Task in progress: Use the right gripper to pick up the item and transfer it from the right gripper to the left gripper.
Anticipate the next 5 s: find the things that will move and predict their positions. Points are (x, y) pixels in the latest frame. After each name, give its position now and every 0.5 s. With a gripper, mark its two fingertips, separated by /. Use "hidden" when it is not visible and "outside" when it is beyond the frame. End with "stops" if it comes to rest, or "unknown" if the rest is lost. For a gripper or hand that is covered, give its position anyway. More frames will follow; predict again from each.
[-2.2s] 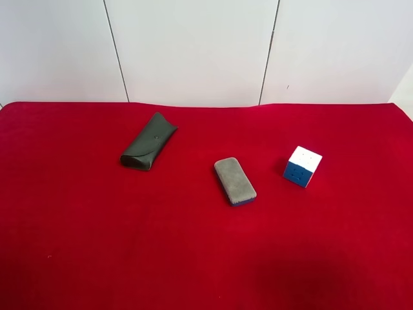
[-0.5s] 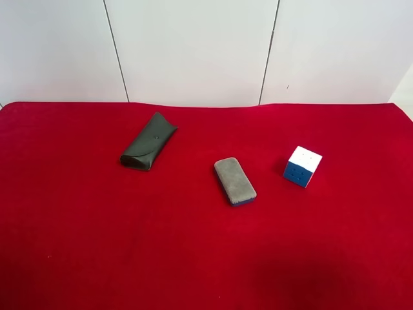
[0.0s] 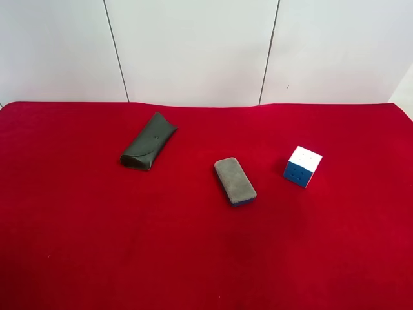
Rubik's cube: (303, 167) (303, 167) (303, 167) (303, 167) (303, 167) (303, 167) (301, 169) (301, 169) (303, 150) (282, 143) (246, 152)
right gripper: outside (340, 142)/(338, 136) (305, 165)/(304, 159) (302, 180)/(305, 163) (298, 188)/(307, 161) (291, 188)/(304, 159) (294, 183)/(304, 161) (297, 180)/(304, 160) (298, 162)/(306, 142) (277, 156)/(286, 134) (243, 169)/(253, 142)

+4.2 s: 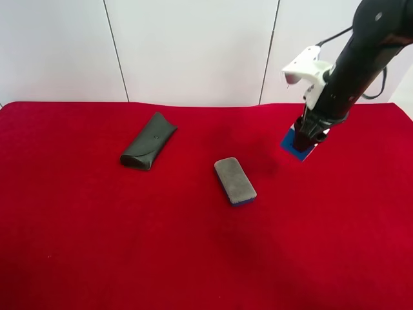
Rubik's cube: (304, 138) (268, 147) (231, 156) (210, 162) (189, 163) (170, 161) (161, 162) (155, 165) (148, 167) (140, 163) (134, 161)
left gripper: outside outside outside outside outside (66, 131)/(34, 183) (100, 123)/(67, 178) (143, 132)/(105, 182) (162, 131)/(124, 180) (164, 131)/(128, 180) (157, 140)/(128, 175)
right gripper: (298, 149)/(307, 130) (264, 161)/(273, 138) (229, 173)/(239, 145) (208, 182)/(219, 151) (187, 185)/(199, 151) (168, 185)/(181, 149) (158, 186)/(171, 149) (152, 189)/(166, 151) (145, 191)/(159, 153) (137, 187)/(150, 149) (129, 186)/(144, 148)

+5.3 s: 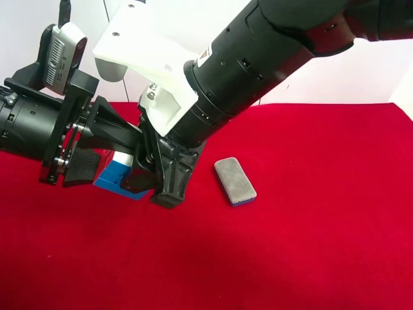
Rubik's cube: (131, 161) (131, 162) (132, 163) (132, 163) (132, 163) (132, 162) (132, 161) (130, 163) (127, 165) (106, 161) (69, 156)
left gripper: (151, 147)/(129, 170) (151, 149)/(129, 172) (151, 150)/(128, 173) (151, 150)/(128, 173) (151, 150)/(128, 173) (151, 150)/(129, 172) (151, 149)/(129, 171) (150, 152)/(127, 172) (147, 156)/(125, 173) (125, 155)/(106, 165) (89, 155)/(75, 155)
right gripper: (124, 187)/(140, 147) (124, 194)/(142, 135) (132, 194)/(152, 120) (207, 213)/(224, 131) (268, 232)/(283, 145) outside outside outside outside outside outside

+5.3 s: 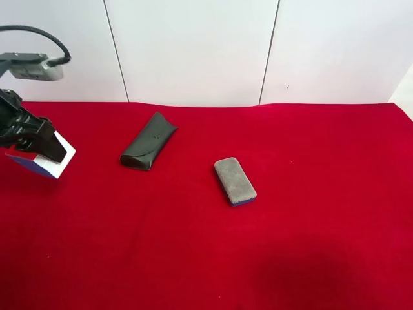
Rubik's cube: (41, 152) (53, 165) (63, 171) (73, 177) (77, 179) stops
left gripper: (63, 156)/(52, 148) (69, 170)/(58, 162) (75, 174)/(65, 164) (82, 179)/(71, 167) (69, 153)/(60, 141) (46, 112)/(40, 101) outside outside outside outside outside

